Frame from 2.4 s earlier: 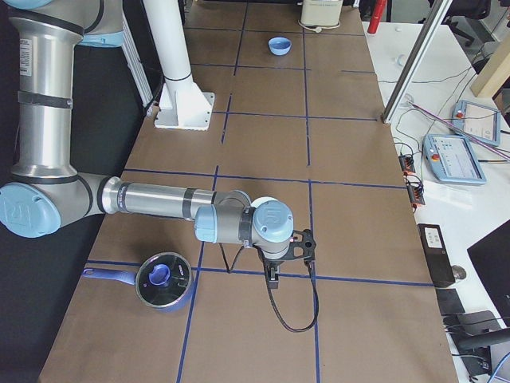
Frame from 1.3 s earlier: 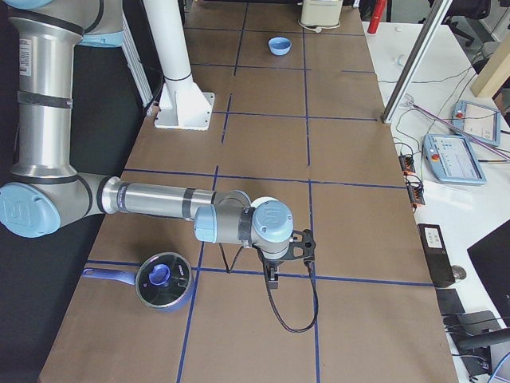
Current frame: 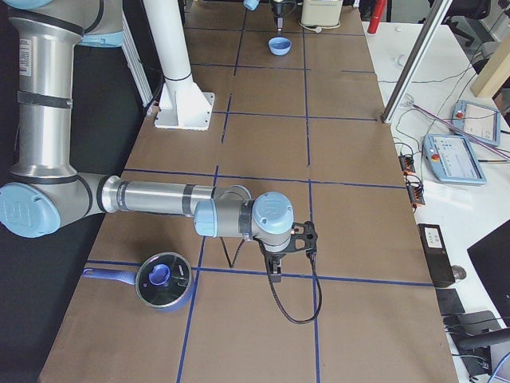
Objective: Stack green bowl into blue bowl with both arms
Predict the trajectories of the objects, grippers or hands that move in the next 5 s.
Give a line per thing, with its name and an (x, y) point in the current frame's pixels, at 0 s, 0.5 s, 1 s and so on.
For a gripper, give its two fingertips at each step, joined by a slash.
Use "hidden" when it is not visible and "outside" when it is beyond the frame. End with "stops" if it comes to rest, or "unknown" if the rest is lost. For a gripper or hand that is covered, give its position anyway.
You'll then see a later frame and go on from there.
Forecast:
blue bowl: (280, 46) (280, 46) (280, 46) (280, 47) (279, 68) (278, 92) (278, 105) stops
robot's left gripper: (276, 30)/(278, 36) (275, 40)/(277, 45) (276, 44)/(277, 46) (278, 47)/(279, 47) (281, 72)/(282, 72) (272, 96)/(273, 97) (271, 100)/(272, 101) (271, 92)/(277, 98) (271, 71)/(276, 79) (271, 52)/(274, 59) (271, 49)/(275, 57)
robot's right gripper: (274, 244)/(276, 274) (274, 245)/(275, 275) (274, 245)/(275, 274) (274, 243)/(276, 273) (275, 242)/(277, 272) (275, 241)/(277, 271) (275, 240)/(277, 269) (281, 229)/(285, 258) (277, 227)/(280, 255) (270, 217)/(267, 243) (266, 220)/(262, 243)

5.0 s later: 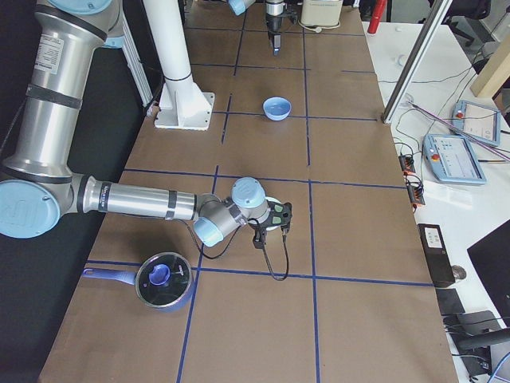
green bowl: (266, 214) (267, 213) (268, 212) (278, 189) (284, 160) (285, 133) (287, 106) (284, 97) (281, 97) (278, 99) (278, 102)
robot's left gripper: (271, 49)/(275, 57) (272, 49)/(276, 56) (272, 49)/(276, 57) (272, 50)/(276, 57) (274, 51)/(278, 60) (281, 47)/(285, 56) (288, 30)/(289, 40) (289, 24)/(289, 33) stops
robot's right gripper: (265, 220)/(261, 243) (265, 221)/(261, 243) (267, 224)/(265, 233) (272, 209)/(272, 210) (287, 165)/(287, 166) (297, 130)/(297, 131) (291, 111)/(291, 112) (281, 106)/(281, 107) (279, 104)/(279, 105) (277, 105)/(276, 106) (278, 102)/(276, 113)

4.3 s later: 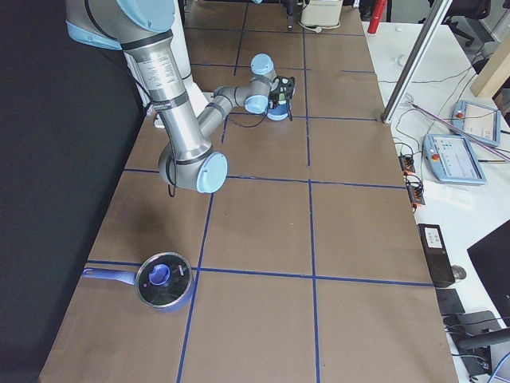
robot's left gripper: (289, 23)/(289, 33) (289, 24)/(289, 33) (288, 24)/(288, 33) (291, 16)/(290, 25) (297, 1)/(294, 9) outside outside outside/(291, 0) stops
robot's right gripper: (277, 104)/(277, 105) (278, 104)/(276, 110) (281, 99)/(278, 116) (291, 114)/(291, 131) (300, 158)/(305, 178) (298, 204)/(307, 227) (286, 232)/(295, 259) (294, 231)/(301, 258) (287, 239)/(289, 268) (284, 237)/(286, 267) (286, 235)/(286, 265)

